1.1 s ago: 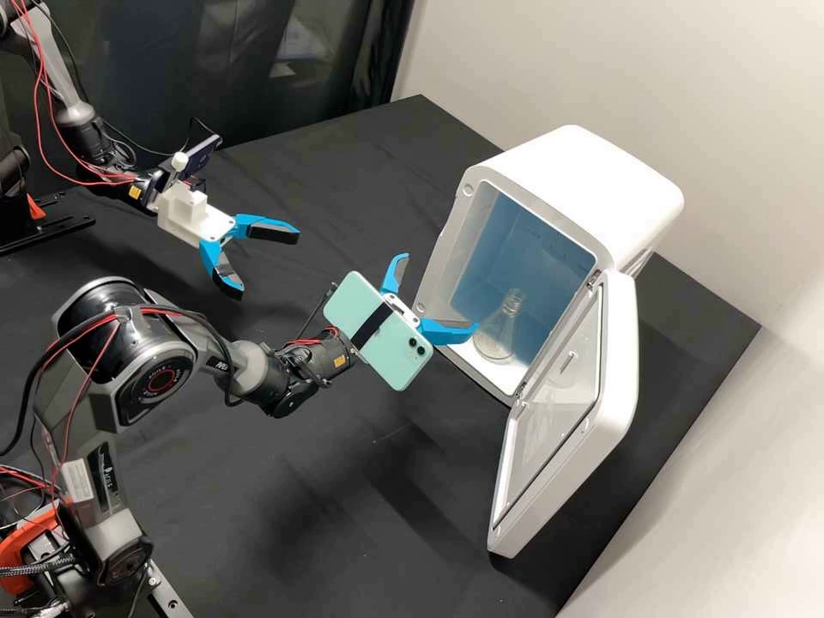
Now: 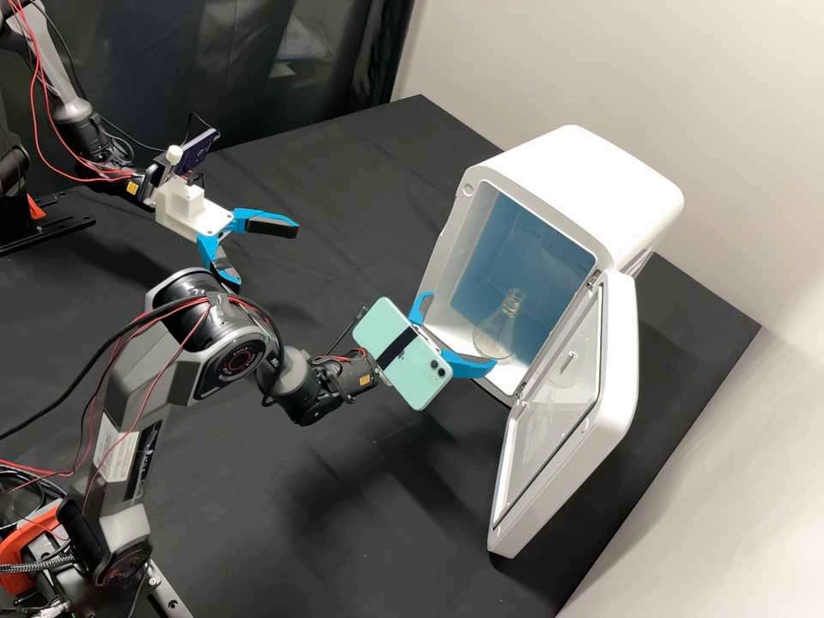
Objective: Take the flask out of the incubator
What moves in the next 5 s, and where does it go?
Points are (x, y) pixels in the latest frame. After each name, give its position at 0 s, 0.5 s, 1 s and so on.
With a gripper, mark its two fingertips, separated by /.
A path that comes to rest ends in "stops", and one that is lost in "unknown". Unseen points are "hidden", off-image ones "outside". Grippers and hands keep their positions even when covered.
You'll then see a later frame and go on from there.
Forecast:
right gripper: (431, 294)/(496, 364) (455, 286)/(515, 353) (451, 282)/(511, 344) (459, 286)/(515, 348) (477, 289)/(532, 350) (490, 287)/(543, 348) (497, 283)/(548, 342) (498, 284)/(548, 342) (497, 287)/(545, 347) (498, 288)/(545, 346) (504, 293)/(544, 339)

